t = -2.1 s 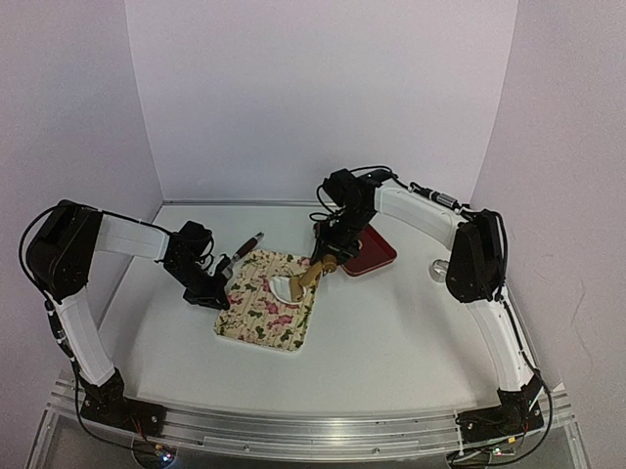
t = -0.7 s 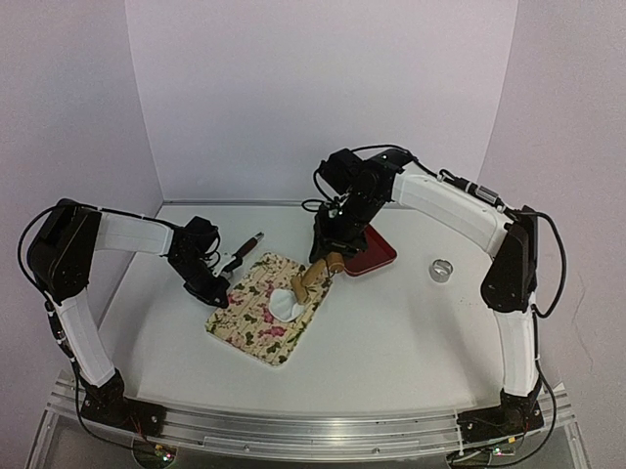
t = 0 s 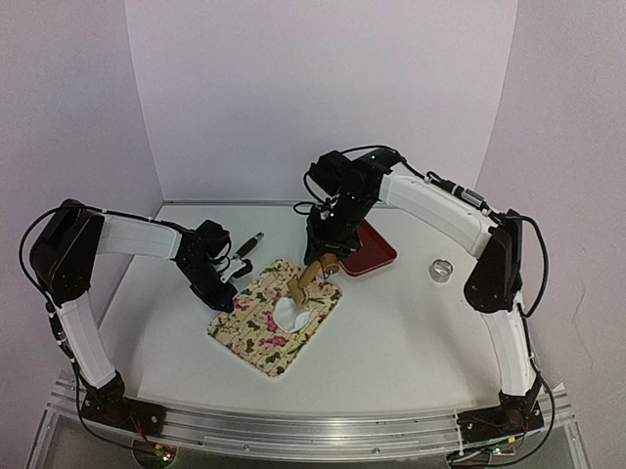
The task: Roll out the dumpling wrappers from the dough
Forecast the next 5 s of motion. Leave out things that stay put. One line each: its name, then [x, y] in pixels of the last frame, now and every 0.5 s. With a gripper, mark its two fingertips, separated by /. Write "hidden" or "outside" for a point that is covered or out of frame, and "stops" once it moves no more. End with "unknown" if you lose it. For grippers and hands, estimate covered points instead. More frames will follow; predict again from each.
white dough sheet: [291, 315] [293, 315] [294, 318] [292, 323] [287, 327] stops
wooden double-ended roller: [313, 274] [315, 286] [318, 298] [316, 304] [304, 314] [293, 322] [286, 324] [288, 311] [302, 284] [302, 288] [298, 293]
right gripper: [306, 265]/[320, 270] [308, 278]/[321, 282] [312, 291]/[325, 295] [310, 296]/[323, 300] [298, 306]/[311, 310] [287, 314]/[300, 318] [279, 317]/[293, 320] [280, 303]/[295, 307] [296, 275]/[310, 280] [297, 280]/[310, 285] [294, 284]/[307, 290]

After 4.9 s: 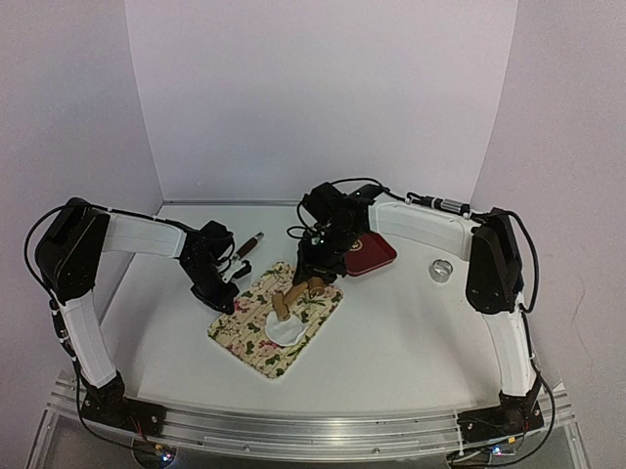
floral tray: [275, 320] [275, 320] [275, 320] [275, 320] [275, 320] [274, 317] [271, 313] [267, 308] stops
white dough sheet: [285, 328] [282, 329] [276, 331] [267, 333] [268, 336] [274, 334] [286, 327] [293, 320] stops
wooden double-ended roller: [298, 292] [296, 294] [290, 297] [282, 299] [284, 303] [291, 301] [302, 293] [310, 281] [313, 279] [314, 292] [308, 298]
right gripper: [294, 283]/[307, 289] [292, 286]/[305, 291] [286, 287]/[299, 294] [278, 289]/[291, 296] [281, 293]/[293, 300] [289, 292]/[300, 298] [299, 284]/[311, 290] [306, 272]/[318, 277] [309, 269]/[321, 276] [312, 283]/[323, 289] [305, 288]/[317, 295]

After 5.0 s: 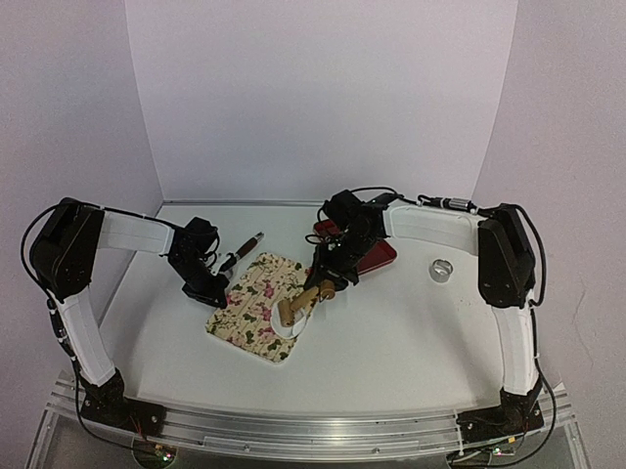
white dough sheet: [289, 319] [284, 320] [292, 319] [290, 317] [274, 313] [281, 312] stops
wooden double-ended roller: [307, 298] [300, 299] [313, 301] [311, 298] [289, 293] [293, 289] [320, 264] [378, 265] [401, 305] [382, 315] [354, 323]
left gripper: [223, 309]/[227, 304] [222, 309]/[226, 304] [223, 310]/[227, 305] [221, 309]/[225, 304] [216, 307]/[221, 302] [219, 308]/[224, 304] [219, 305]/[228, 302] [216, 289]/[235, 285] [218, 277]/[242, 270] [217, 291]/[243, 285] [216, 304]/[243, 298]
right gripper: [304, 288]/[316, 295] [298, 289]/[310, 296] [313, 291]/[323, 298] [310, 288]/[320, 294] [286, 283]/[298, 289] [289, 279]/[301, 285] [316, 254]/[328, 260] [376, 254]/[387, 262] [401, 294]/[413, 303] [398, 301]/[413, 311] [405, 302]/[426, 315]

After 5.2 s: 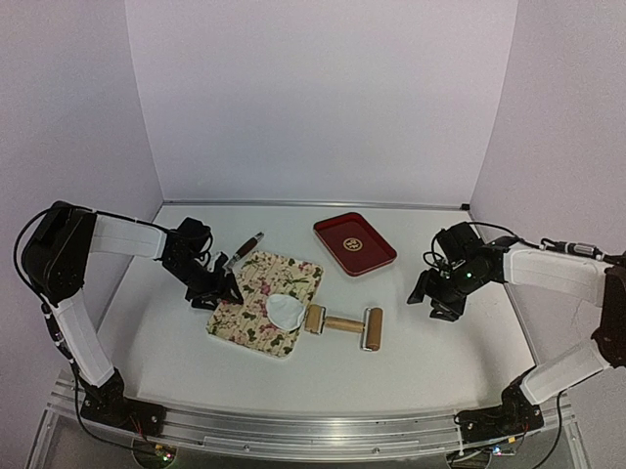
floral tray: [265, 303] [274, 308] [283, 311] stops
white dough sheet: [286, 312] [297, 314] [307, 316] stops
wooden double-ended roller: [345, 325] [362, 327] [380, 330] stops
metal ring cutter: [440, 271] [440, 271] [440, 271] [439, 267] [437, 258] [435, 248] [339, 252] [307, 274] [305, 289] [306, 302] [306, 312]
left gripper: [215, 309]/[243, 302] [219, 313]/[246, 305] [217, 302]/[244, 290] [211, 280]/[238, 264] [219, 272]/[246, 259] [227, 263]/[253, 255] [245, 264]/[268, 257] [246, 272]/[268, 266] [254, 279]/[274, 273] [264, 286]/[281, 279] [273, 292]/[287, 286]
right gripper: [408, 302]/[430, 316] [431, 270]/[459, 283] [455, 260]/[478, 271] [454, 263]/[467, 269] [448, 256]/[457, 260] [442, 250]/[447, 251] [348, 253]/[352, 254] [314, 274]/[319, 275] [312, 287]/[317, 289] [314, 300]/[318, 302] [315, 309]/[319, 311]

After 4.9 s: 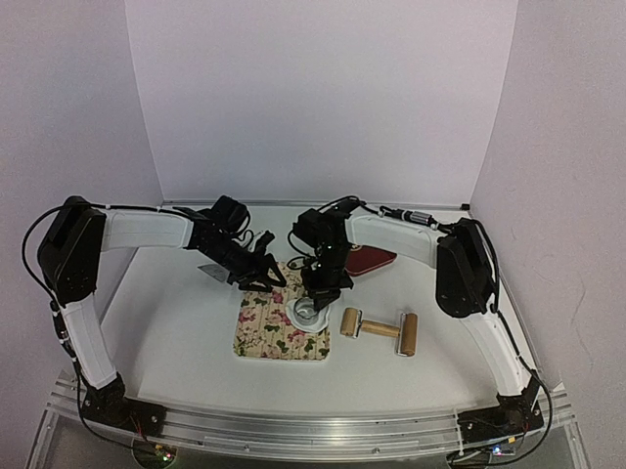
left gripper: [272, 290]/[287, 284] [276, 299]/[290, 293] [280, 308]/[293, 302] [284, 312]/[296, 306] [290, 314]/[300, 308] [295, 315]/[301, 310] stops

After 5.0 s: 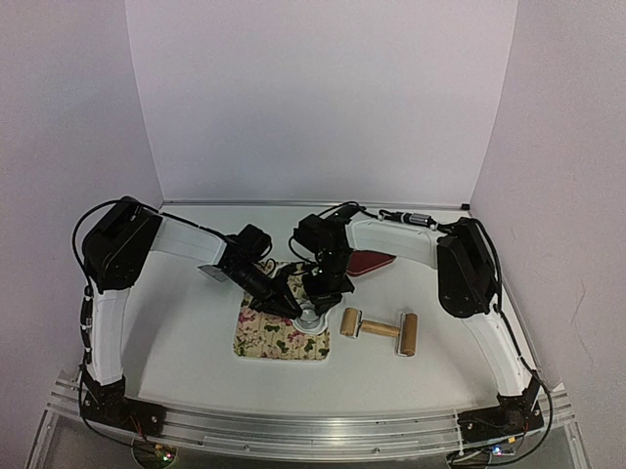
white dough sheet: [309, 317] [309, 317] [307, 315] [303, 315] [304, 316] [306, 316] [309, 313] [307, 310] [309, 306] [310, 303] [313, 298]
left gripper: [296, 318]/[302, 314] [296, 318]/[305, 314] [290, 315]/[302, 309] [272, 309]/[290, 305] [271, 308]/[286, 305] [284, 312]/[291, 309] [290, 298]/[295, 295] [288, 292]/[293, 288] [289, 287]/[294, 283] [292, 285]/[297, 282] [296, 278]/[301, 274]
right gripper: [316, 314]/[320, 316] [316, 314]/[320, 316] [316, 313]/[319, 315] [313, 313]/[317, 315] [313, 313]/[317, 315] [316, 314]/[320, 315] [316, 314]/[320, 316] [312, 314]/[316, 316] [307, 310]/[321, 307] [324, 282]/[344, 281] [326, 288]/[348, 286]

